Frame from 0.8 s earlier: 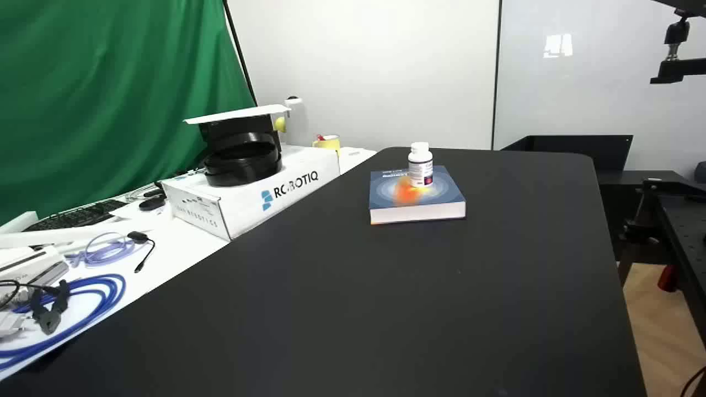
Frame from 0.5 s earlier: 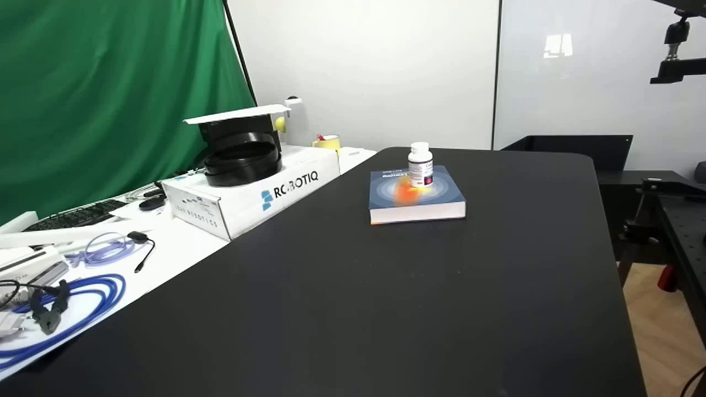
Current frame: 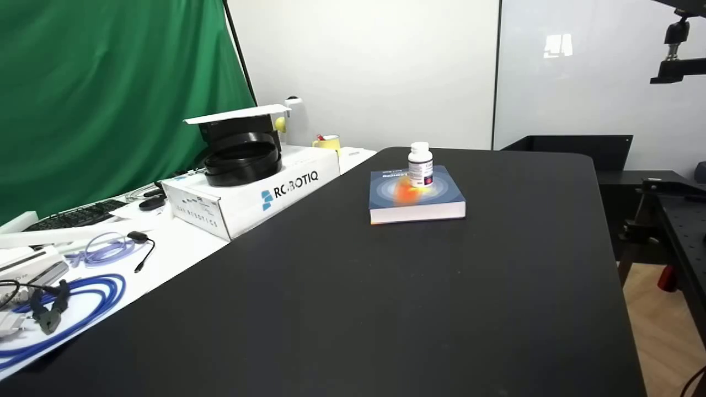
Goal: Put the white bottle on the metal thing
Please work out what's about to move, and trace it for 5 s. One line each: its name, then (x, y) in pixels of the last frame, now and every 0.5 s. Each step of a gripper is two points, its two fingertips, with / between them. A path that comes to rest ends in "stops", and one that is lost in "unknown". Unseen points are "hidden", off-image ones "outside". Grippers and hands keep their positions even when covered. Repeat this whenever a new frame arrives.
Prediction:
gripper: outside outside (386, 9)/(351, 11) (388, 56)/(355, 62) (411, 80)/(379, 89) (422, 107)/(392, 118) (422, 109)/(392, 121) (427, 129)/(398, 141) (433, 135)/(403, 145) (432, 138)/(402, 146) (430, 147)/(408, 154)

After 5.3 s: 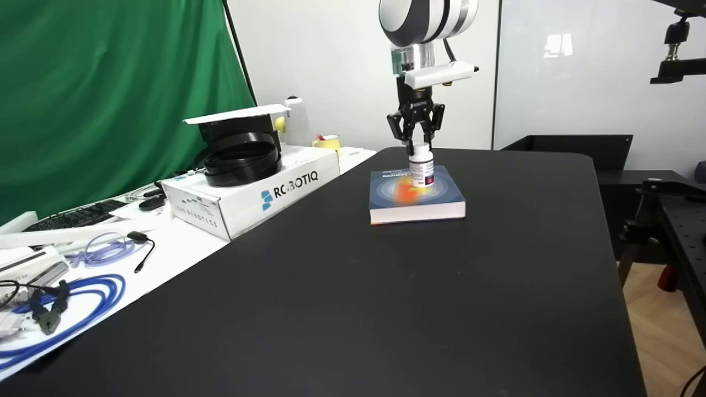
white pill bottle: (421, 164) (409, 163) (364, 181) (310, 202) (255, 224) (182, 293) (164, 314) (145, 331) (92, 375) hidden hidden
gripper: (427, 150)/(412, 155) (419, 149)/(404, 154) (382, 145)/(368, 151) (332, 160)/(317, 169) (259, 189)/(236, 204) (171, 261)/(129, 296) (165, 267)/(122, 302) (145, 289)/(99, 329) (88, 359)/outside outside outside

